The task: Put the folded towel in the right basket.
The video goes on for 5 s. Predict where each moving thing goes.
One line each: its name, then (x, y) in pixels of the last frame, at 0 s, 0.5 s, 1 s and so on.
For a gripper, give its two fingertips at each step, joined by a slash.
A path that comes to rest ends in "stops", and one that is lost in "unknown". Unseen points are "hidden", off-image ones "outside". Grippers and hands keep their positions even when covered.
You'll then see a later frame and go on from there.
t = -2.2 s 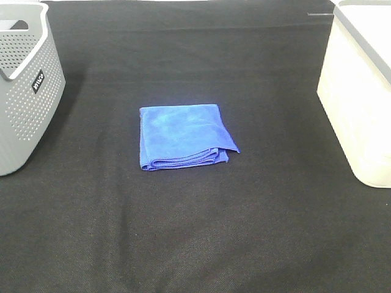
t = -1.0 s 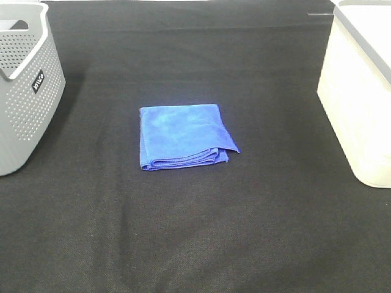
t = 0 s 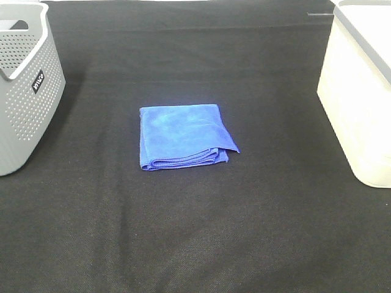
black robot gripper: outside outside outside outside outside outside (234, 31)/(290, 61) (222, 75)/(269, 98) (212, 116)/(251, 131) (207, 123)/(244, 138) (190, 123)/(224, 139)

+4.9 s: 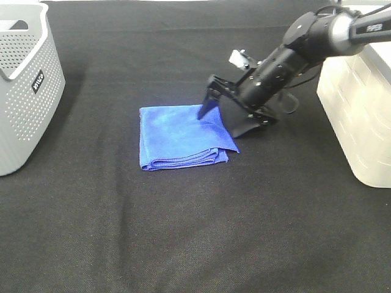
folded blue towel: (184, 137) (171, 139) (169, 141) (216, 66) hidden hidden hidden hidden hidden hidden hidden
black robot gripper: (199, 118)/(234, 137) (164, 136)/(196, 144) (168, 142)/(180, 144) outside outside outside outside outside outside outside outside

